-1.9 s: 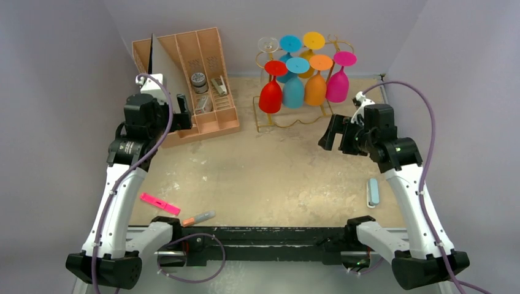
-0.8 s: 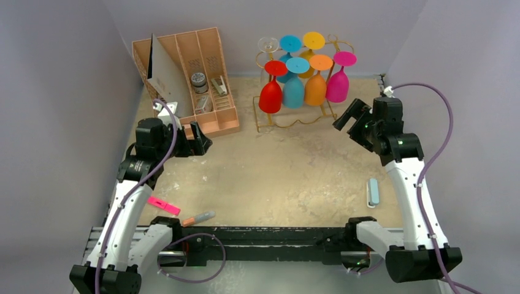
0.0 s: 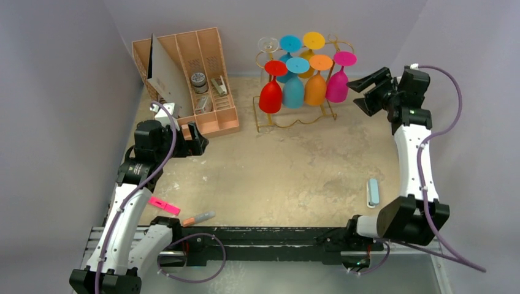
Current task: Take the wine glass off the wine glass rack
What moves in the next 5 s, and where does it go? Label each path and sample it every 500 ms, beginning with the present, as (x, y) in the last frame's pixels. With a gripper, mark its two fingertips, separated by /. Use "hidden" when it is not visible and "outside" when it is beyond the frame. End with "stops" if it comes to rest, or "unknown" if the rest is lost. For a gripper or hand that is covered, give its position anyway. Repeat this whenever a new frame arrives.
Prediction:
pink wine glass: (340, 79) (340, 79) (339, 79) (339, 79) (341, 79) (343, 82) (344, 85) (343, 104) (316, 139) (286, 166) (275, 167)
robot's left gripper: (183, 141)/(207, 141) (182, 142)/(206, 141) (182, 144)/(206, 143) (182, 144)/(205, 143) (182, 145)/(205, 144) (182, 146)/(205, 145) (180, 147)/(204, 145) (175, 148)/(200, 145) (200, 147)/(218, 146) (247, 153)/(254, 158) (267, 166)/(269, 168)
robot's right gripper: (348, 84)/(355, 99) (352, 61)/(355, 75) (354, 58)/(356, 68) (353, 60)/(353, 62) (353, 59)/(353, 59) (354, 58)/(354, 58) (356, 63)/(356, 63) (358, 79)/(358, 79) (320, 129)/(320, 129) (285, 166)/(285, 166) (277, 160)/(277, 160)

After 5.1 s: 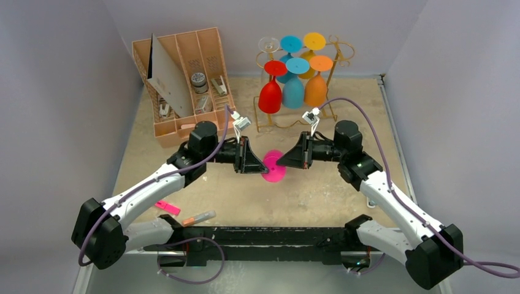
pink wine glass: (274, 166) (267, 158) (266, 158) (266, 158) (263, 173) (262, 185) (261, 187) (261, 184) (258, 185) (256, 182) (251, 174)
robot's left gripper: (268, 169)/(268, 169) (264, 166)/(265, 167) (264, 166)/(264, 166) (258, 162)/(266, 169) (238, 153)/(250, 160) (246, 159)/(255, 164) (250, 167)/(257, 173) (255, 172)/(259, 177) (255, 171)/(257, 174) (254, 174)/(254, 175) (249, 169)/(249, 170)
robot's right gripper: (276, 161)/(276, 161) (275, 169)/(279, 166) (269, 172)/(269, 171) (267, 172)/(267, 172) (270, 198)/(270, 198) (277, 211)/(277, 211) (277, 212)/(277, 212) (277, 209)/(277, 209) (276, 209)/(276, 209) (274, 207)/(273, 205) (272, 202)/(271, 189)

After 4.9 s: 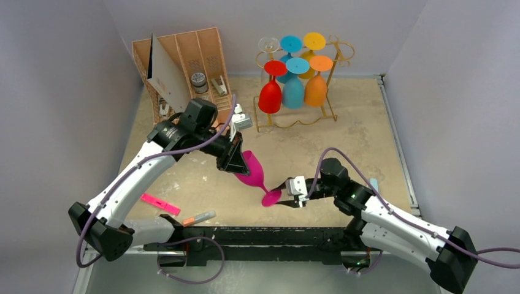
pink wine glass: (254, 175) (228, 164) (211, 158) (214, 151) (215, 147) stops
robot's left gripper: (250, 172)/(250, 172) (230, 156)/(231, 156) (218, 157)/(218, 157) (223, 148)/(224, 149) (223, 147)/(224, 147) (222, 145)/(228, 148) (210, 133)/(228, 141) (186, 135)/(210, 140) (169, 141)/(194, 142) (164, 142)/(190, 142) (163, 142)/(189, 142)
robot's right gripper: (272, 203)/(271, 192) (274, 182)/(284, 166) (287, 156)/(307, 154) (306, 130)/(332, 134) (310, 137)/(336, 141) (304, 135)/(328, 141) (308, 138)/(331, 145) (318, 124)/(339, 136) (330, 106)/(348, 121) (326, 81)/(334, 92) (332, 62)/(336, 69)

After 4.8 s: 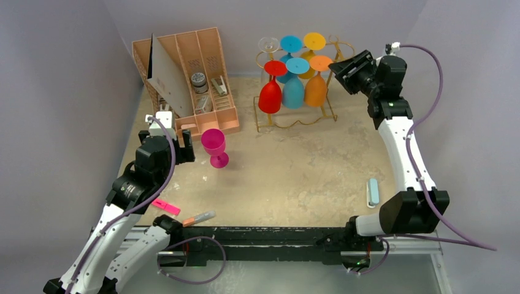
robot's right gripper: (331, 65)/(336, 75) (330, 64)/(333, 68) (331, 62)/(333, 65) (330, 62)/(331, 65) (330, 61)/(331, 64) (328, 61)/(329, 65) (328, 62)/(329, 63) (327, 61)/(327, 61) (331, 64)/(331, 64) (331, 65)/(331, 65) (332, 68)/(332, 68)

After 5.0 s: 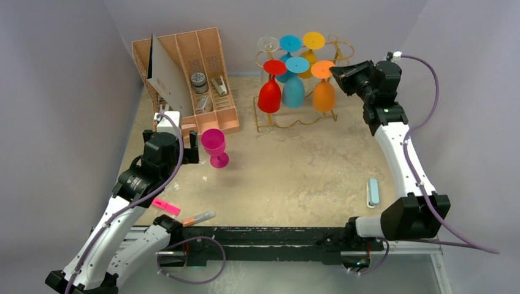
orange wine glass: (323, 88) (315, 108) (288, 145) (277, 158) (277, 158) (273, 156) (266, 150) (263, 148) (262, 150) (263, 163) (264, 176)
robot's left gripper: (164, 144)/(193, 145) (167, 144)/(196, 146) (215, 143)/(233, 153) (256, 161)/(265, 170) (270, 160)/(272, 164) (271, 165)/(271, 166) (264, 162)/(264, 163) (261, 162)/(261, 163) (254, 158)/(261, 168) (235, 148)/(251, 162) (240, 149)/(255, 162)
robot's right gripper: (331, 69)/(331, 69) (322, 89)/(322, 89) (293, 135)/(293, 135) (281, 153)/(281, 153) (280, 156)/(280, 156) (280, 162)/(281, 156) (276, 171)/(276, 163) (266, 170)/(266, 167) (265, 172)/(265, 172) (268, 188)/(268, 188) (277, 204)/(277, 204)

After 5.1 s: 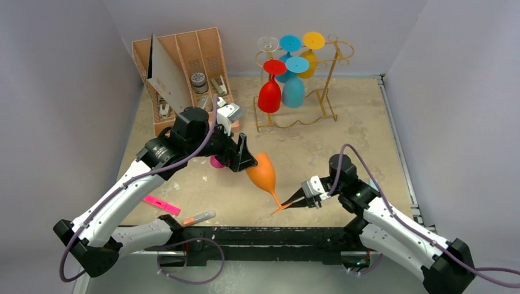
orange wine glass: (265, 179) (266, 188) (267, 188) (264, 188) (261, 186) (255, 180) (241, 172) (217, 164) (196, 158) (188, 152) (188, 149)
robot's left gripper: (242, 150)/(257, 162) (256, 157)/(260, 168) (256, 171)/(257, 177) (254, 181)/(254, 181) (253, 181)/(253, 182) (250, 178)/(250, 179) (243, 172)/(243, 173) (222, 165)/(223, 166) (201, 160)/(202, 160) (195, 147)/(196, 147) (198, 143)/(199, 143)
robot's right gripper: (280, 208)/(279, 208) (284, 216)/(284, 216) (284, 215)/(284, 215) (280, 209)/(280, 209) (280, 209)/(279, 208) (285, 218)/(278, 200) (276, 185)/(282, 161) (297, 147)/(319, 137) (307, 141)/(331, 137) (308, 139)/(333, 138) (311, 142)/(337, 141)

